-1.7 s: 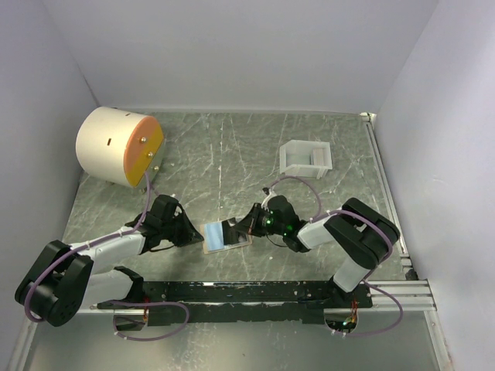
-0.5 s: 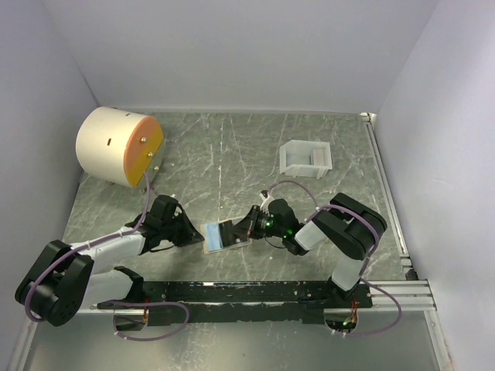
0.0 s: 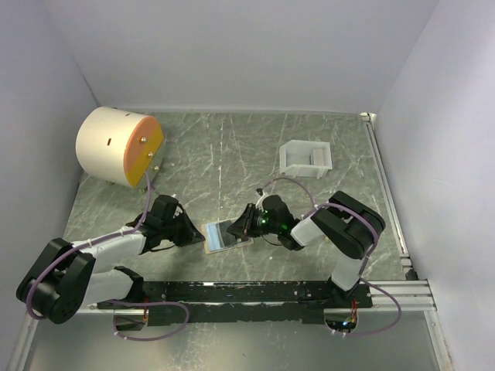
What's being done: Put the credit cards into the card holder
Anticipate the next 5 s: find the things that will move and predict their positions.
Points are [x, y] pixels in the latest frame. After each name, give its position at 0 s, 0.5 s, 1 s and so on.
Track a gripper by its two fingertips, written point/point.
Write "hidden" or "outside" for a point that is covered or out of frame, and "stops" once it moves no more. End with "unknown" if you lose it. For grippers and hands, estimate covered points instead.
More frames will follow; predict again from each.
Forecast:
robot's right gripper: [228, 229]/[230, 229] [231, 226]/[231, 226] [230, 227]/[233, 228] [228, 223]/[239, 223] [221, 230]/[231, 230] [220, 234]/[229, 234] [216, 230]/[227, 229] [215, 230]/[224, 229] [215, 230]/[224, 229] [222, 226]/[229, 225] [216, 229]/[224, 228]

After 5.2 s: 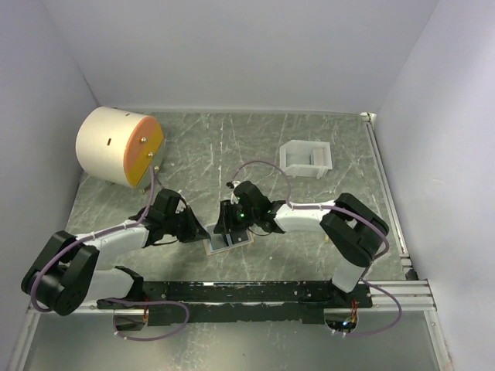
robot's right gripper: [215, 231]/[222, 230] [210, 231]/[217, 230] [218, 225]/[225, 225] [226, 223]/[231, 223] [220, 234]/[228, 234] [217, 234]/[226, 236] [218, 235]/[226, 237] [218, 235]/[226, 237] [215, 232]/[222, 235] [218, 224]/[226, 227] [220, 222]/[227, 223]

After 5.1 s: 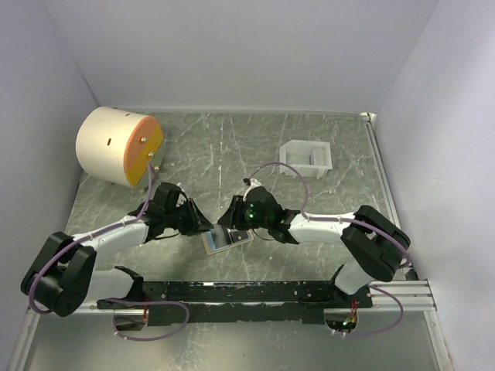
robot's left gripper: [209, 228]/[212, 226] [204, 234]/[209, 231] [206, 236]/[212, 231] [206, 235]/[213, 230] [206, 233]/[213, 227] [204, 233]/[212, 227] [203, 234]/[211, 228] [207, 232]/[214, 226] [216, 225]/[223, 219] [229, 226]/[235, 221] [221, 209]/[232, 206]
robot's right gripper: [219, 222]/[225, 222] [221, 229]/[224, 229] [223, 229]/[227, 228] [240, 217]/[248, 216] [245, 222]/[252, 221] [244, 223]/[252, 222] [244, 223]/[252, 222] [240, 226]/[247, 225] [240, 226]/[248, 225] [258, 205]/[268, 205] [278, 149]/[293, 150]

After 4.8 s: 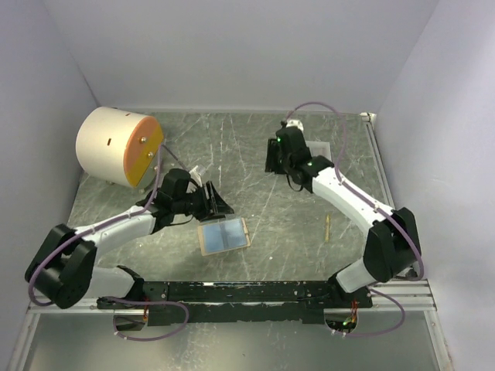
silver card with black stripe: hidden hidden hidden hidden hidden hidden hidden hidden hidden [261, 182] [239, 195]
robot's left gripper: [225, 216]/[233, 211] [209, 208]/[226, 207] [198, 211]/[217, 212] [193, 208]/[213, 209] [190, 207]/[211, 208] [189, 207]/[210, 208] [188, 207]/[210, 208] [188, 207]/[209, 208] [196, 208]/[215, 208] [216, 207]/[224, 203] [229, 197]/[231, 195]
robot's right gripper: [268, 163]/[281, 164] [297, 147]/[311, 148] [308, 155]/[320, 154] [313, 158]/[323, 157] [313, 158]/[323, 157] [314, 159]/[323, 158] [317, 156]/[322, 156] [315, 151]/[316, 151] [303, 152]/[304, 152] [265, 177]/[266, 177] [243, 192]/[243, 193]

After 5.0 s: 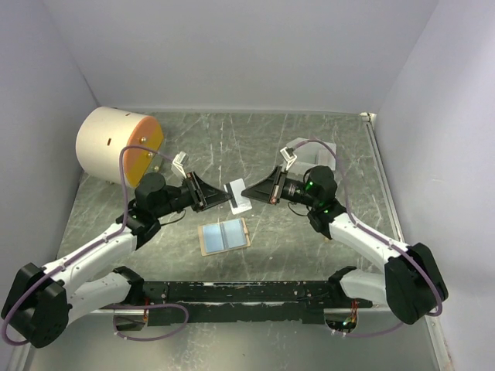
silver card with black stripe: [237, 196] [232, 202] [224, 221] [219, 231] [219, 235] [220, 237] [221, 238] [223, 236] [222, 236] [221, 236] [221, 240]
robot's left gripper: [229, 197]/[230, 196] [226, 201]/[226, 201] [215, 218]/[215, 218] [213, 228]/[213, 228] [213, 232]/[213, 232] [214, 235]/[214, 235] stops
robot's right gripper: [242, 193]/[242, 193] [239, 198]/[243, 200] [242, 209]/[249, 210] [238, 225]/[244, 225] [242, 226]/[245, 226] [242, 226]/[244, 226] [241, 225]/[244, 225] [242, 228]/[248, 227] [242, 232]/[246, 231] stops

